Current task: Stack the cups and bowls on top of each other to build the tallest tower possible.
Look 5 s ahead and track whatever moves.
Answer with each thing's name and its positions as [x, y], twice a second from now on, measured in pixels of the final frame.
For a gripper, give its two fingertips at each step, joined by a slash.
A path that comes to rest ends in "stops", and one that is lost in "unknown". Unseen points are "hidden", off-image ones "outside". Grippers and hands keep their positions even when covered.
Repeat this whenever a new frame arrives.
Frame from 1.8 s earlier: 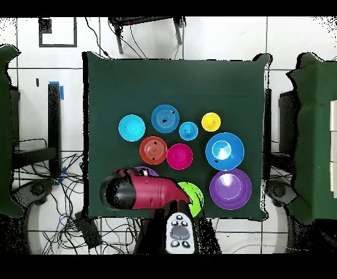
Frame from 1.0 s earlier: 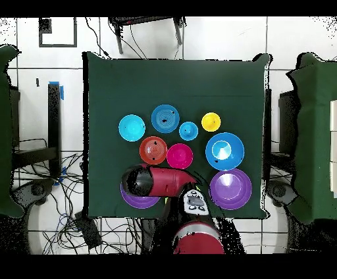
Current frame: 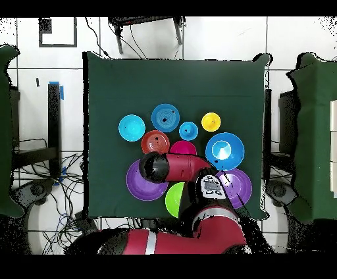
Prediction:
gripper: [158, 160]/[168, 160] [164, 159]/[174, 158] [165, 163]/[175, 163] [165, 167]/[175, 167] [168, 158]/[178, 158] [171, 146]/[181, 146] [174, 139]/[184, 138] [176, 130]/[186, 130] [175, 129]/[186, 129] [178, 132]/[188, 132] [184, 134]/[195, 133]

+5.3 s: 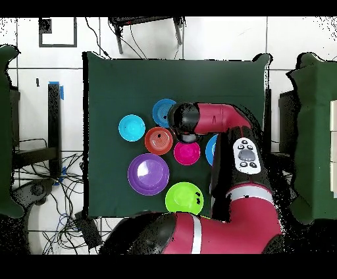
gripper: [186, 132]/[196, 131] [182, 130]/[192, 129] [181, 130]/[191, 130] [179, 132]/[189, 131] [179, 132]/[189, 131] [178, 132]/[188, 131] [180, 132]/[190, 131] [181, 132]/[191, 131] [180, 132]/[190, 130] [177, 129]/[187, 127] [175, 127]/[185, 126]

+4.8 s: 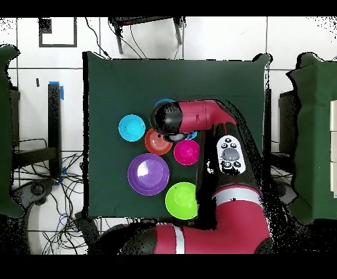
gripper: [175, 127]/[185, 126] [176, 128]/[186, 126] [180, 128]/[191, 127] [183, 131]/[193, 130] [177, 133]/[187, 131] stops

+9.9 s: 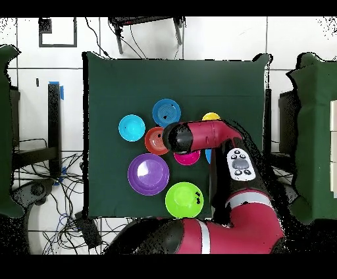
small blue cup: hidden [192, 132] [192, 132] [192, 132] hidden hidden hidden [190, 109] [185, 105] [181, 99] [181, 95]
yellow cup: [211, 122] [211, 122] [211, 122] [211, 122] hidden hidden hidden [230, 116] stops
gripper: [182, 134]/[191, 132] [180, 134]/[188, 133] [183, 133]/[183, 133] [183, 133]/[183, 133] [186, 128]/[186, 128] [191, 119]/[191, 119] [187, 111]/[187, 111] [181, 109]/[181, 109] [176, 106]/[176, 106] [174, 100]/[174, 100] [173, 95]/[173, 95]

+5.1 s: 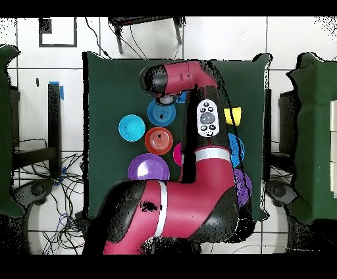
gripper: [173, 94]/[173, 94] [173, 91]/[173, 91] [174, 90]/[174, 90] [172, 90]/[176, 90] [168, 95]/[178, 93] [168, 95]/[177, 93] [168, 93]/[177, 91] [169, 84]/[179, 82] [169, 78]/[180, 76] [162, 93]/[172, 90] [149, 107]/[159, 104]

